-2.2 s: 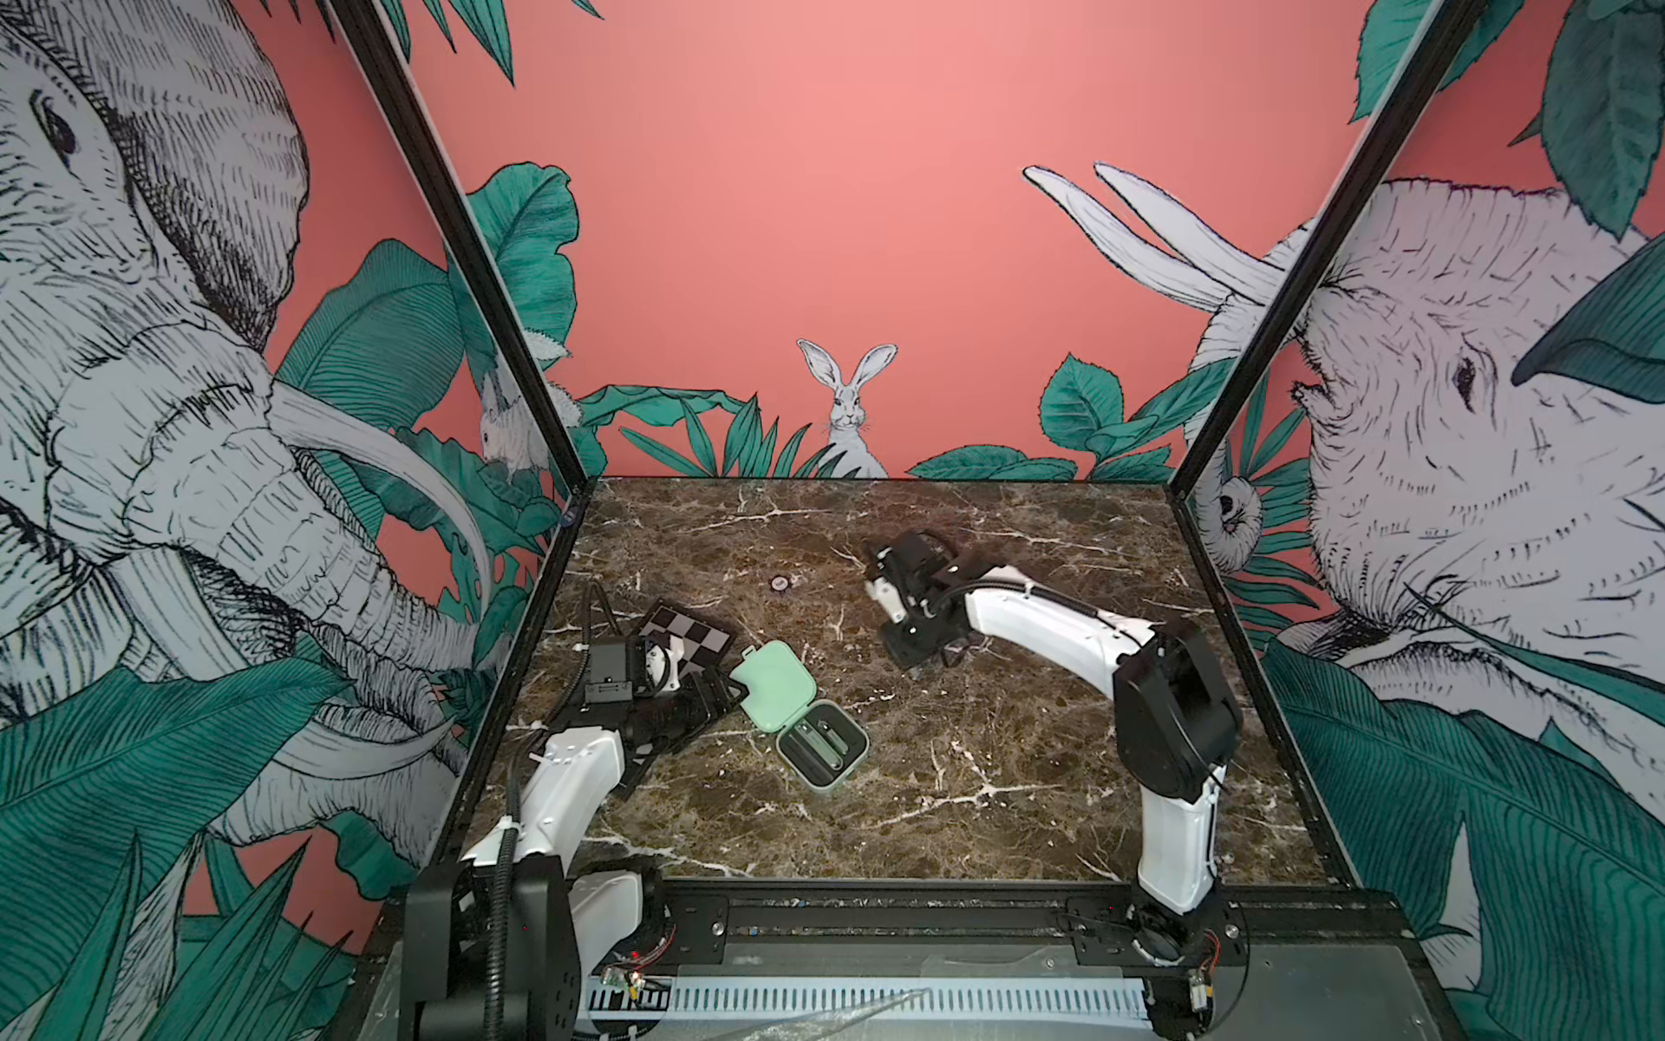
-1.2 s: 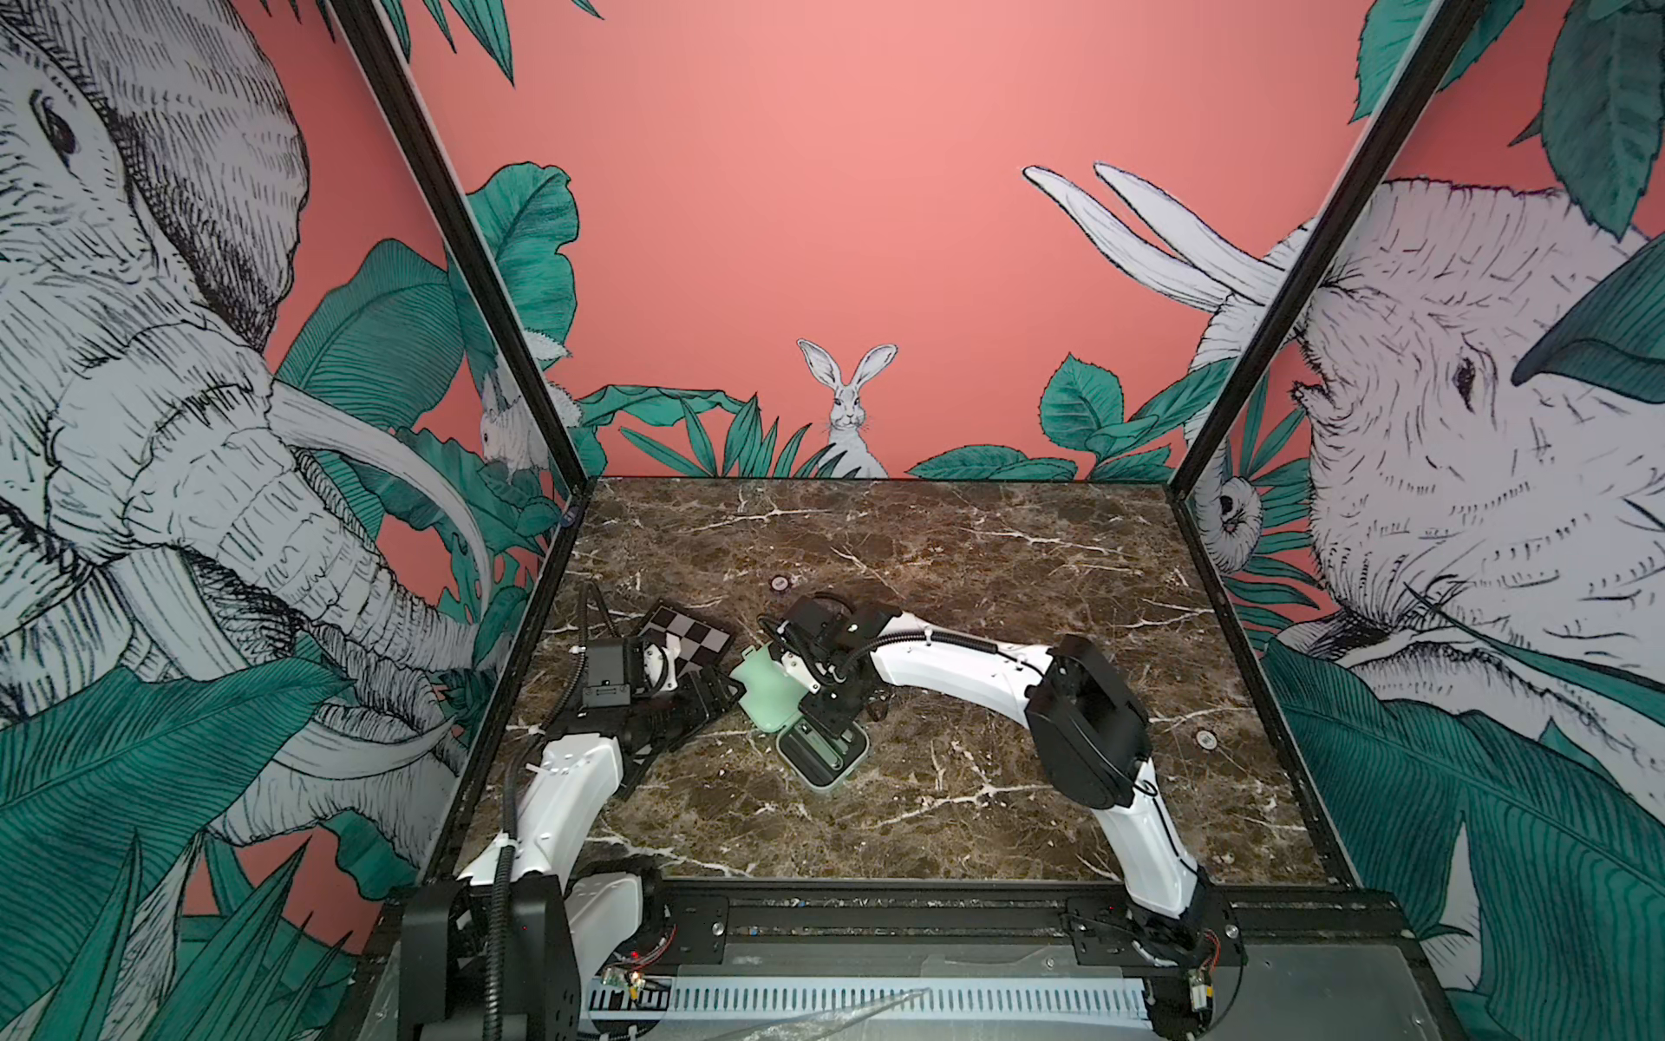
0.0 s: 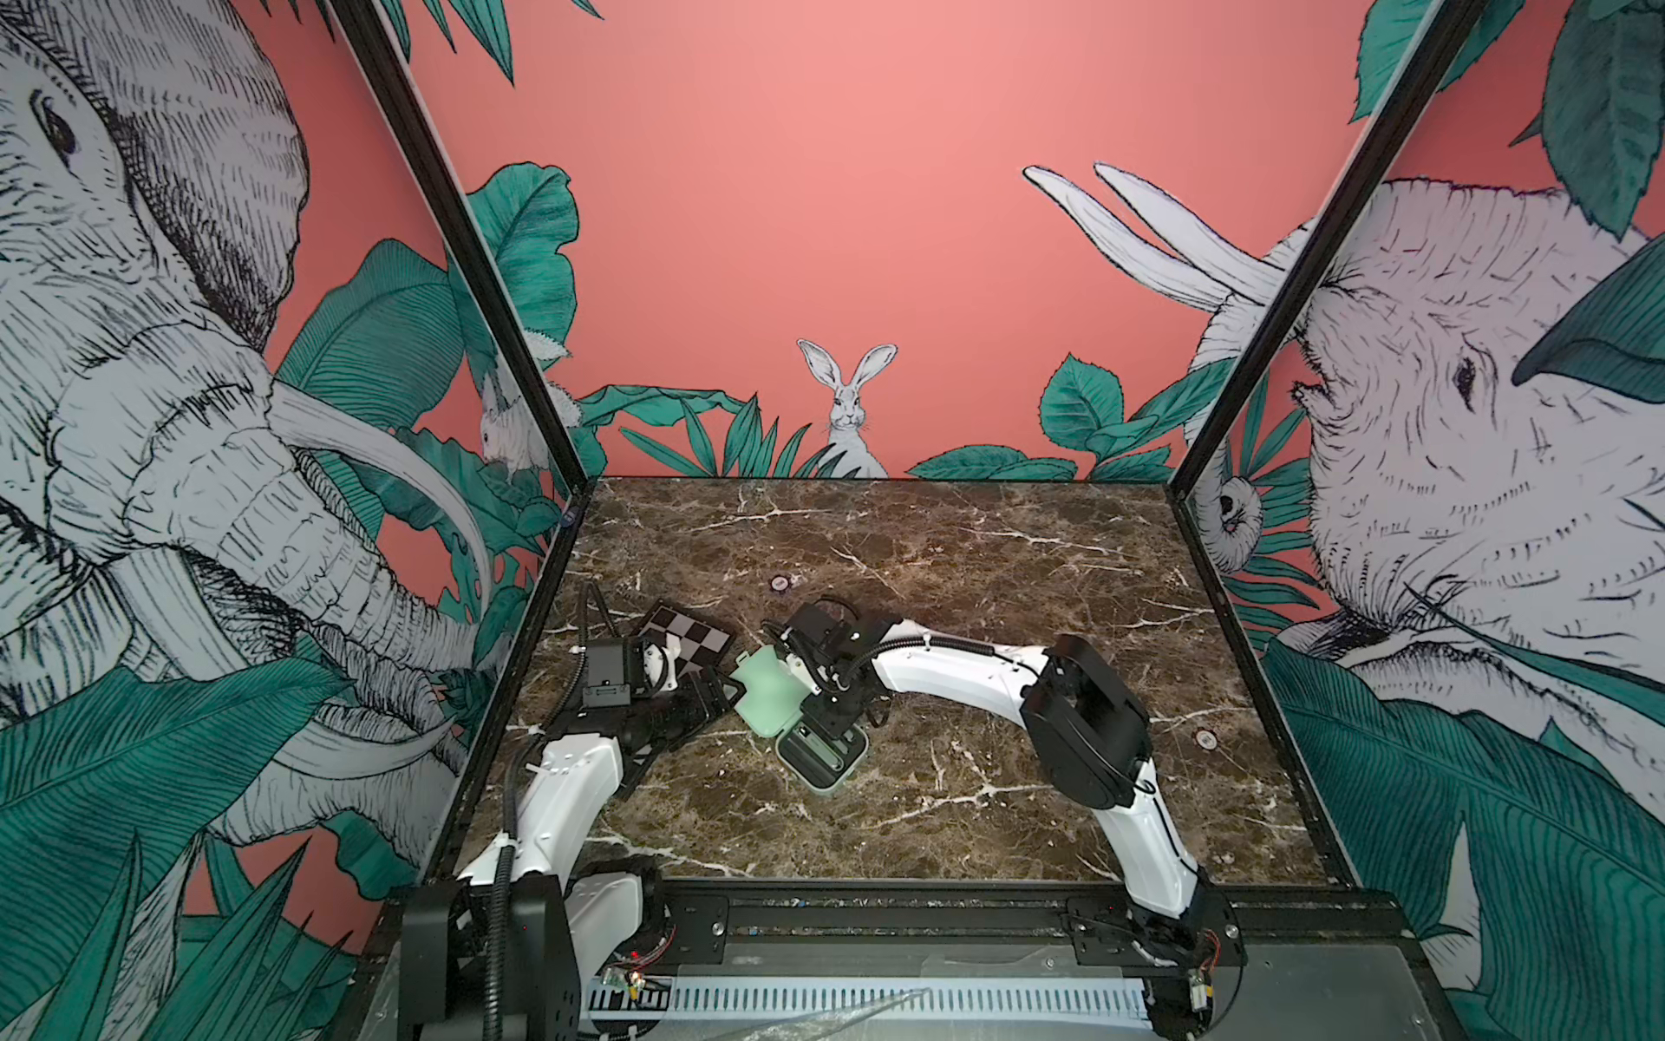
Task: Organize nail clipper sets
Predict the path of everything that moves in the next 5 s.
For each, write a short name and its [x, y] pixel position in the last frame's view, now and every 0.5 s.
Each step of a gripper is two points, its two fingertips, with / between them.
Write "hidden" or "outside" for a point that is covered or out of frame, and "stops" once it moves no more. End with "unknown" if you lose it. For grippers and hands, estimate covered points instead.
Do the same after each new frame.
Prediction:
robot's left gripper: [711, 712]/[743, 688] [711, 712]/[743, 688] [711, 712]/[743, 688] [716, 711]/[746, 687] [719, 708]/[748, 685] [723, 683]/[749, 661] [724, 677]/[750, 655] [722, 680]/[746, 660] [721, 682]/[744, 663] [723, 682]/[746, 663] [732, 668]/[753, 650]
robot's right gripper: [823, 725]/[828, 721] [819, 726]/[831, 715] [823, 718]/[832, 709] [826, 715]/[829, 712] [824, 718]/[827, 716] [818, 702]/[830, 692] [781, 712]/[791, 705] [781, 724]/[788, 719] [784, 726]/[789, 722] [780, 723]/[792, 715] [829, 698]/[840, 693]

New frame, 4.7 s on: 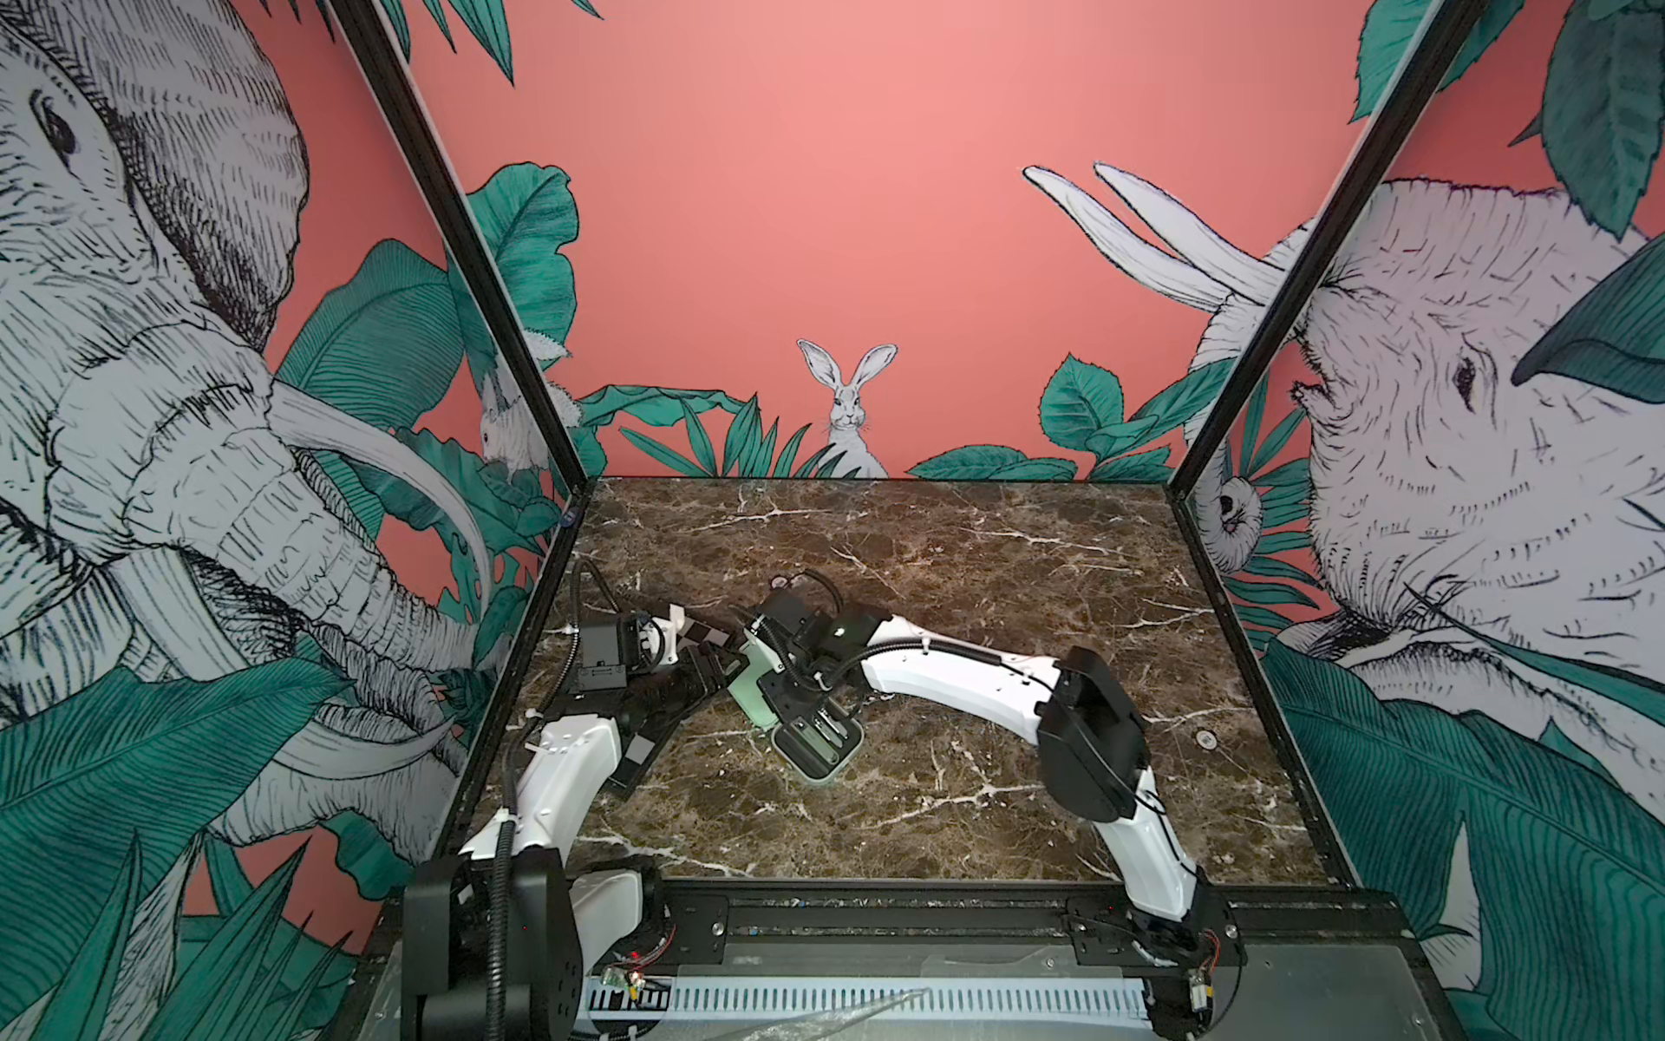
robot's left gripper: [726, 678]/[748, 660] [720, 662]/[747, 642] [708, 651]/[721, 639] [745, 666]/[759, 657] [797, 697]/[812, 690] [815, 703]/[828, 697] [816, 702]/[828, 696] [816, 698]/[828, 693] [762, 695]/[798, 687] [770, 710]/[793, 706] [772, 708]/[793, 704]
robot's right gripper: [771, 704]/[787, 694] [879, 747]/[885, 745] [856, 766]/[860, 765] [848, 740]/[853, 740] [850, 718]/[859, 719] [857, 707]/[871, 708] [835, 722]/[854, 725] [835, 715]/[849, 717] [831, 710]/[844, 712] stops

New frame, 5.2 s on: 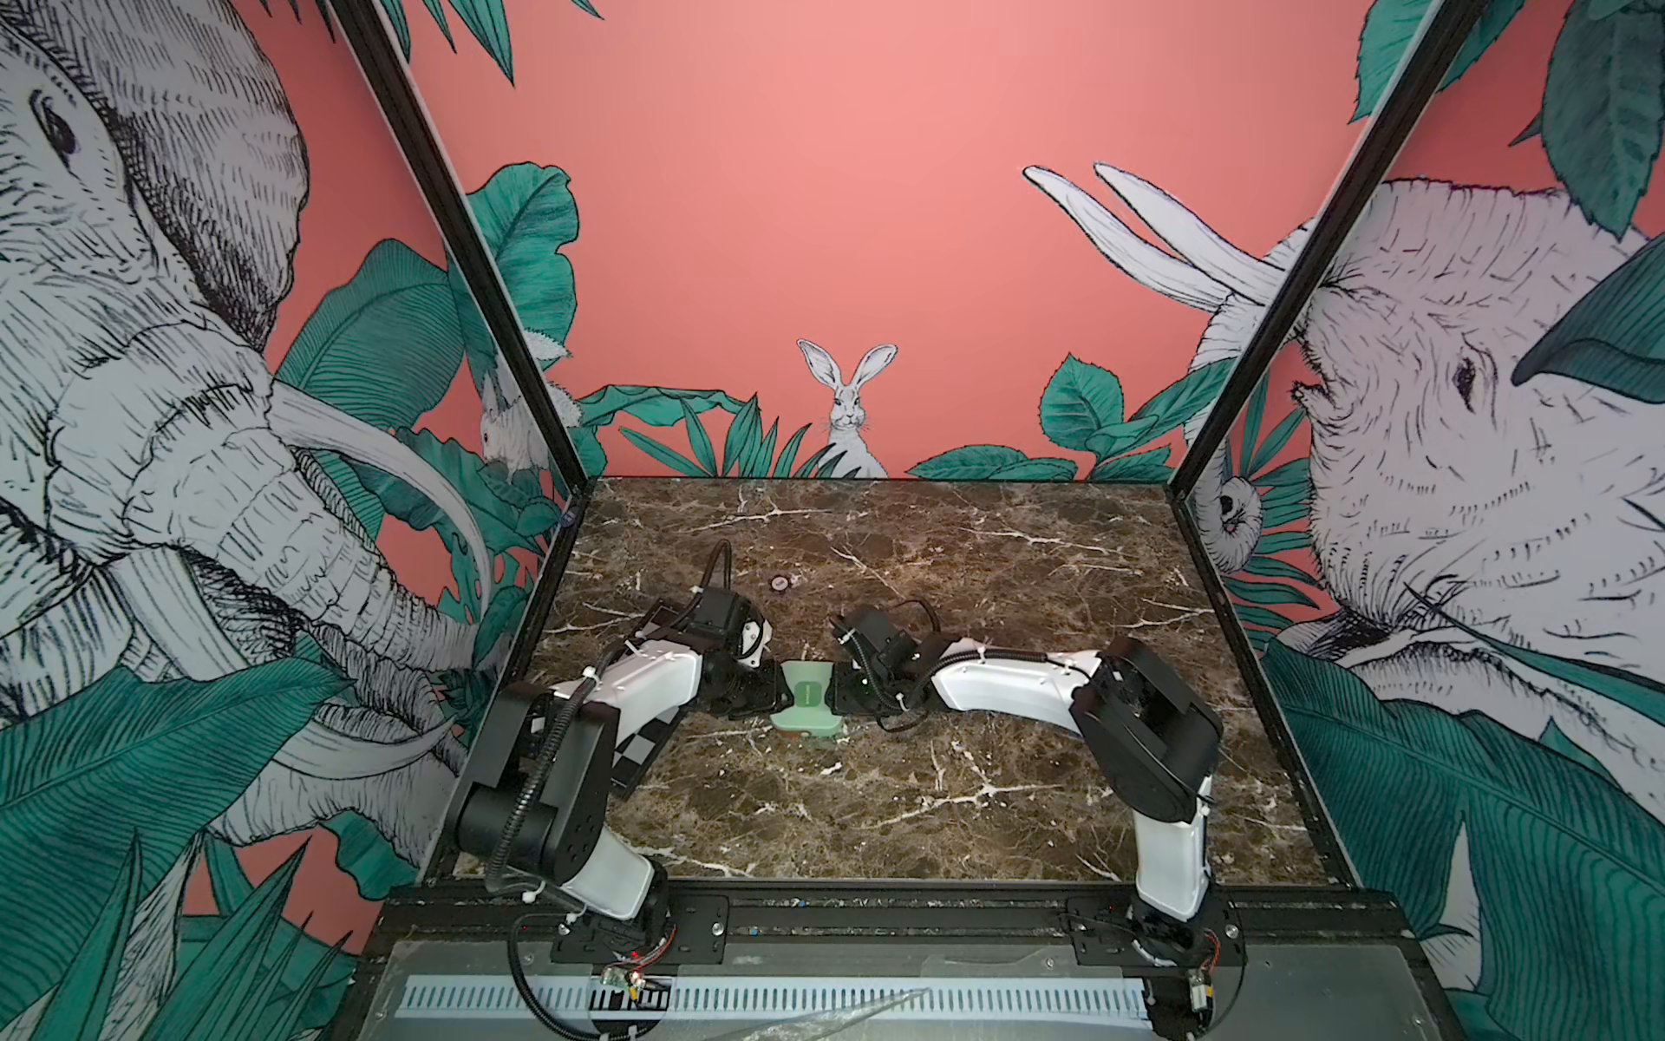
mint green manicure case: [809, 697] [807, 690] [791, 674] [814, 682] [866, 671] [929, 658] stops
robot's left gripper: [772, 707]/[792, 703] [772, 703]/[791, 699] [760, 692]/[778, 688] [775, 691]/[793, 687] [821, 684]/[842, 682] [893, 631]/[925, 623] [756, 492]/[824, 503] [609, 653]/[676, 652] [626, 623]/[690, 621] [639, 618]/[701, 618] [640, 619]/[701, 619]
robot's right gripper: [826, 700]/[847, 703] [821, 693]/[837, 695] [809, 677]/[819, 680] [824, 691]/[846, 697] [881, 695]/[900, 699] [948, 714]/[978, 722] [1028, 611]/[1095, 625] [1063, 610]/[1130, 615] [1077, 633]/[1143, 638] [1071, 652]/[1135, 652] [1095, 614]/[1159, 625]

